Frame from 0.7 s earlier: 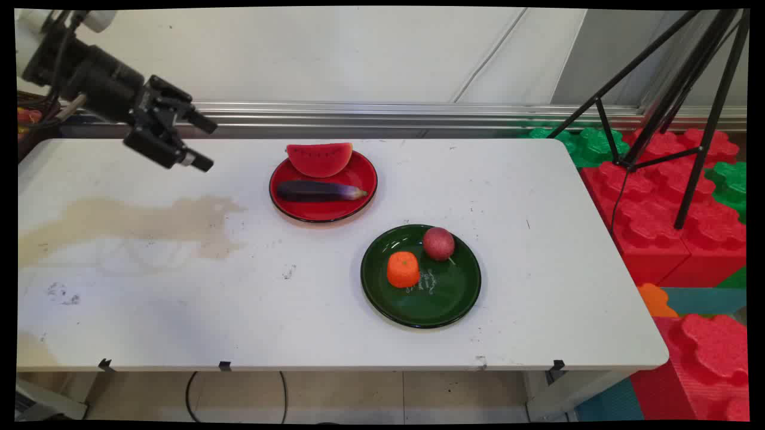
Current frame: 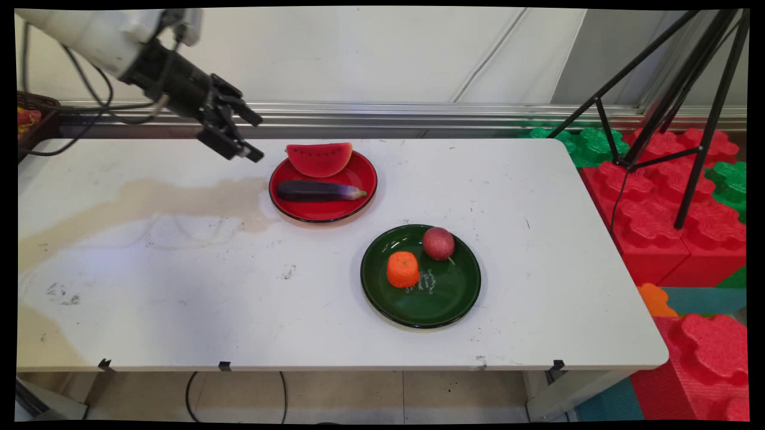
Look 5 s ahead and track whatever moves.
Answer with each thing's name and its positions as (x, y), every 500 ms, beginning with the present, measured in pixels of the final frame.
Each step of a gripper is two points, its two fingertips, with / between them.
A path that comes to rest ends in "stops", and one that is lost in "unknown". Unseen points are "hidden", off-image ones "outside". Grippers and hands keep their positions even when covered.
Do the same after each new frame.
purple eggplant: (320, 191) (320, 191) (320, 191) (320, 191) (320, 191) (320, 191) (320, 188) (315, 184) (298, 184) (281, 185) (267, 191)
black robot gripper: (261, 158)/(261, 122) (278, 173)/(283, 140) (296, 188)/(305, 158) (308, 196)/(317, 169) (319, 204)/(323, 174) (324, 204)/(326, 181) (322, 198)/(324, 184) (318, 194)/(320, 179) (301, 194)/(304, 180) (285, 194)/(289, 180) (271, 202)/(276, 187)

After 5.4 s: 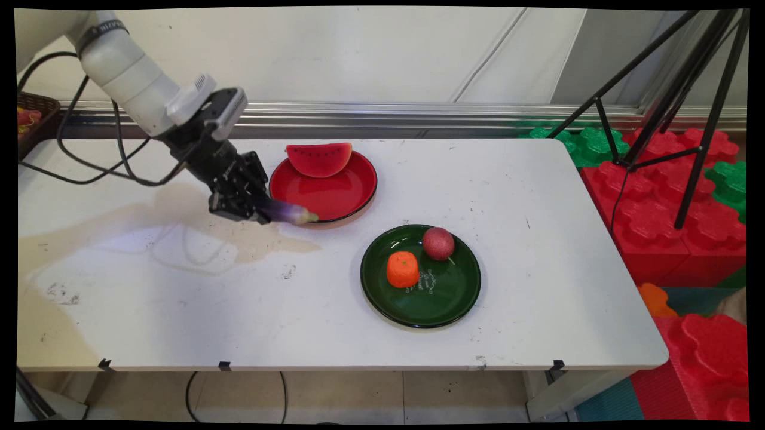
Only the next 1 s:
purple eggplant: (262, 209) (272, 229) (284, 238)
black robot gripper: (265, 222)/(273, 205) (274, 240)/(281, 223) (285, 250)/(292, 232)

